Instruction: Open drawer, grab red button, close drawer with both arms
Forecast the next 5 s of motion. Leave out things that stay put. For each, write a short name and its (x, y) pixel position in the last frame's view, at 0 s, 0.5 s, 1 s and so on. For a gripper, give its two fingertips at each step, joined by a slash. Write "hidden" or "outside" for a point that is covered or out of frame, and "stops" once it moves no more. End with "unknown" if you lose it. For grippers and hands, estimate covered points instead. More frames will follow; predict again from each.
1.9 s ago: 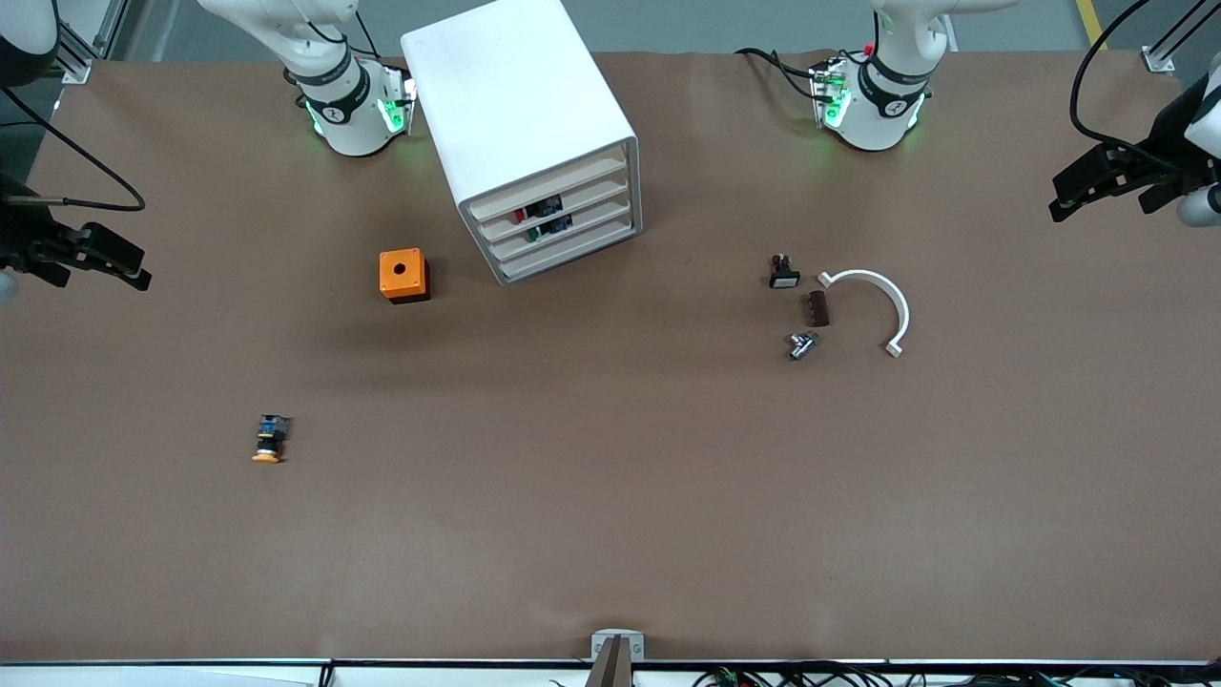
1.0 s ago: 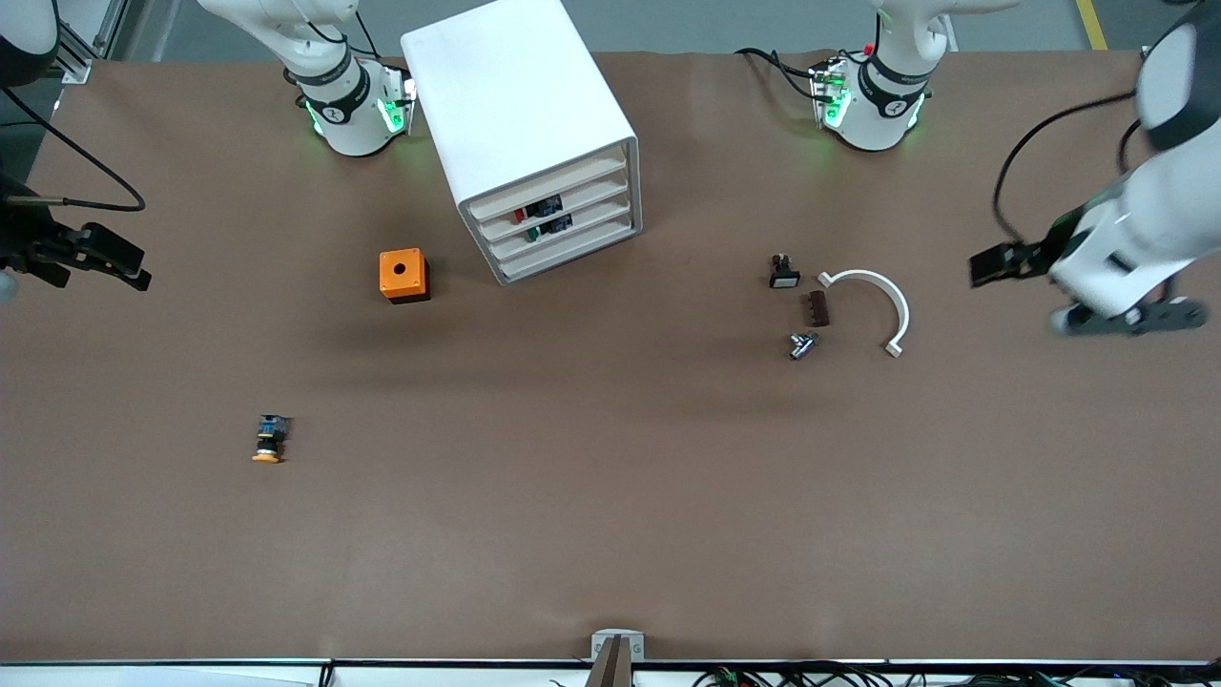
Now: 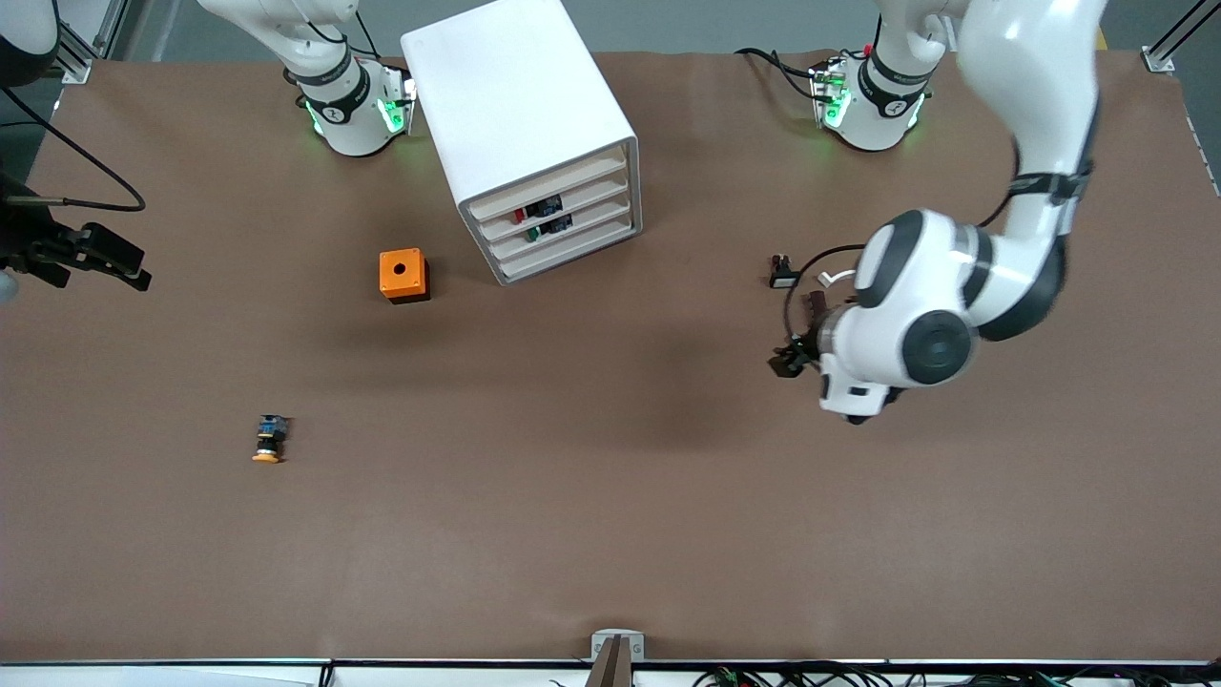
white drawer: (534, 162) (534, 162) (534, 162) (534, 162) (534, 162) (534, 162) (535, 165) (559, 219) (564, 233) (568, 244) (568, 244)
red push button: (538, 208) (538, 208) (538, 208) (538, 208) (538, 208) (538, 208) (539, 210) (565, 258) (568, 274) (570, 286) (570, 286)
robot's left gripper: (776, 352)/(820, 316) (695, 329)/(715, 279) (642, 302)/(641, 256) (606, 274)/(598, 237) (591, 231)/(586, 204) (579, 208)/(576, 192) (574, 202)/(573, 197) (598, 251)/(597, 247) (604, 278)/(603, 270) (618, 306)/(613, 272) (683, 377)/(681, 328)
robot's right gripper: (69, 281)/(144, 284) (70, 281)/(144, 284) (70, 281)/(144, 284) (70, 281)/(144, 284) (70, 281)/(144, 284) (70, 281)/(144, 284) (70, 281)/(144, 284) (74, 283)/(149, 285) (129, 285)/(198, 292) (258, 279)/(316, 305) (385, 261)/(430, 301)

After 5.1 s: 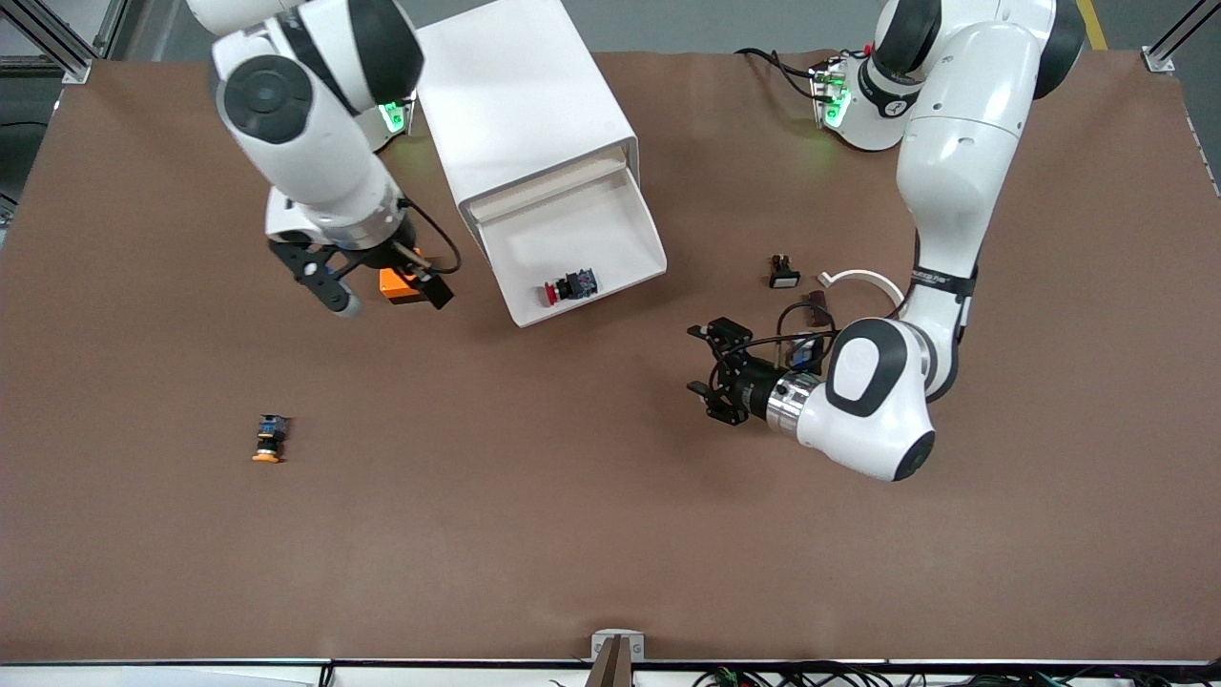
white drawer: (568, 244) (568, 244) (568, 244) (568, 244) (568, 244) (568, 244) (568, 244) (568, 244) (562, 229) (556, 215) (549, 200)
red push button: (570, 286) (570, 286) (570, 286) (570, 286) (565, 288) (506, 316) (406, 365) (307, 414) (315, 424) (323, 435) (330, 445)
robot's left gripper: (690, 382)/(690, 331) (728, 393)/(744, 339) (768, 400)/(796, 352) (779, 403)/(814, 359) (764, 412)/(799, 368) (764, 418)/(805, 381) (717, 415)/(760, 382) (681, 384)/(725, 356) (634, 354)/(681, 329) (591, 314)/(640, 294) (560, 271)/(609, 255)
robot's right gripper: (400, 260)/(443, 301) (506, 256)/(537, 300) (556, 257)/(583, 301) (567, 265)/(587, 297) (571, 274)/(583, 291) (515, 297)/(533, 313) (375, 357)/(399, 366) (301, 400)/(325, 403) (300, 439)/(322, 439) (316, 436)/(337, 437) (301, 440)/(340, 442)

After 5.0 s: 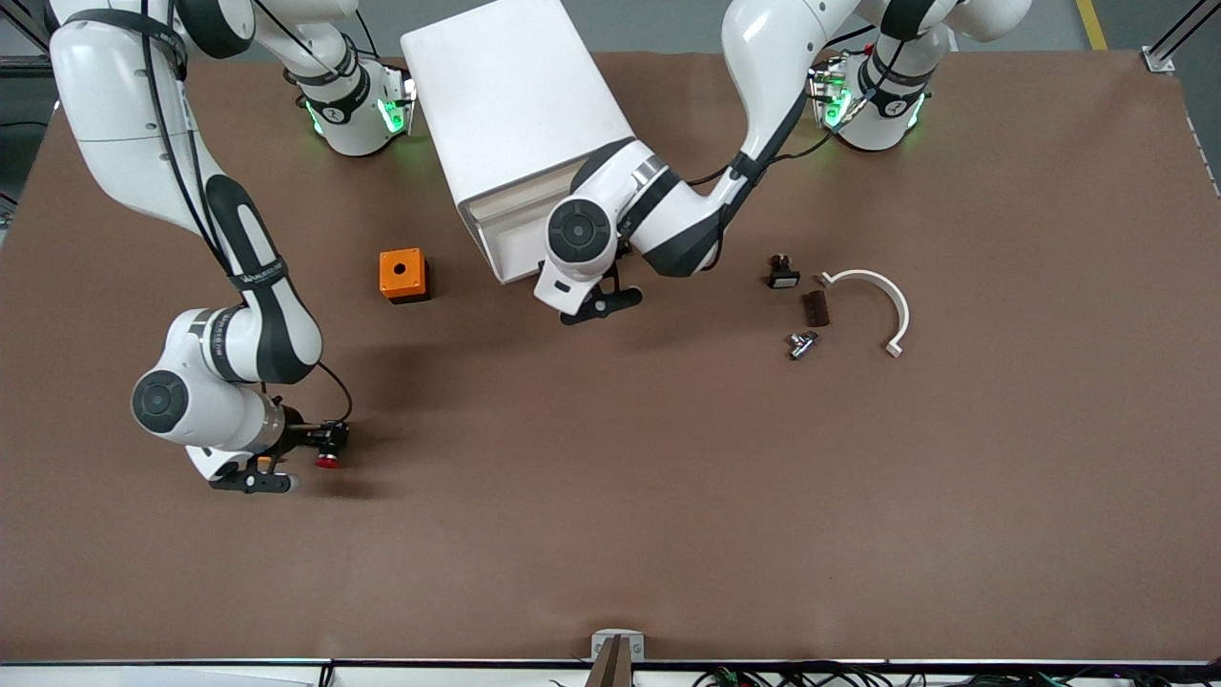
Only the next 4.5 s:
white drawer: (549, 200) (543, 185) (537, 170) stops
robot's left gripper: (561, 272)/(610, 256) (542, 235)/(590, 219) (551, 254)/(599, 234) (688, 369)/(736, 332) (838, 370)/(891, 327) (956, 323)/(1019, 286) (1028, 258)/(1102, 231) (1053, 203)/(1131, 182) (1046, 211)/(1125, 196) (1038, 211)/(1118, 197)
robot's right gripper: (302, 439)/(340, 441) (235, 446)/(289, 449) (156, 402)/(220, 399) (108, 327)/(178, 330) (86, 280)/(157, 286) (74, 267)/(147, 273) stops

